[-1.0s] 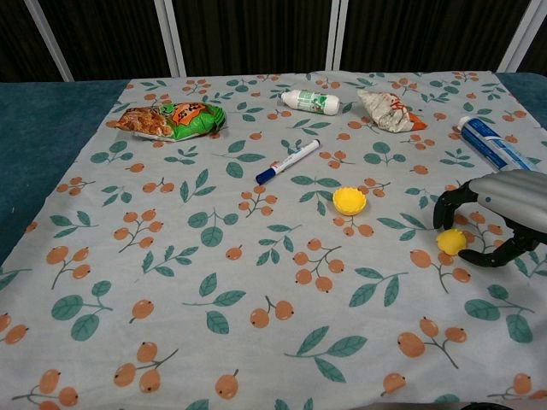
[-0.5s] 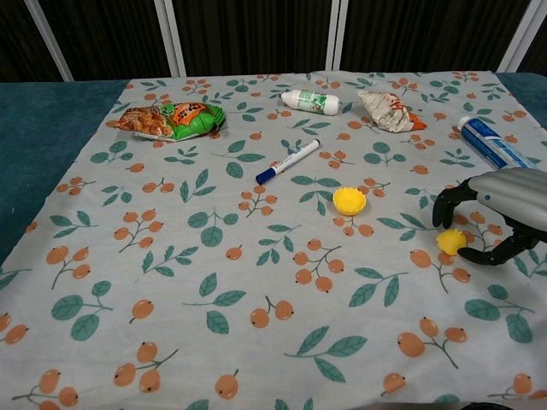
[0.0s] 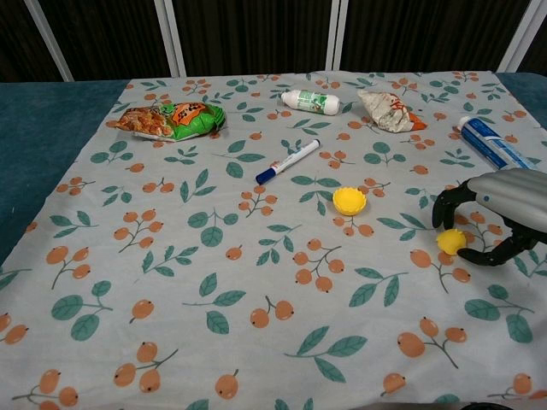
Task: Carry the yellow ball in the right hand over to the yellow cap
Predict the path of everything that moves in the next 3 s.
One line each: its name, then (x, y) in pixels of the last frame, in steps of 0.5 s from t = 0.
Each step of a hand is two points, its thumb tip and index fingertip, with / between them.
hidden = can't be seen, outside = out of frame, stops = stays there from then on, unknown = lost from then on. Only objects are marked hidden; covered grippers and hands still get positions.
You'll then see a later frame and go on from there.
yellow spiky ball: (451, 242) (452, 243) (446, 224) (398, 177) (353, 185) (347, 197) (349, 198)
right robot hand: (459, 253)/(448, 228) (460, 255)/(452, 231) (454, 237)/(448, 213) (406, 188)/(400, 165) (359, 195)/(355, 174) (353, 207)/(345, 182) (362, 210)/(334, 161)

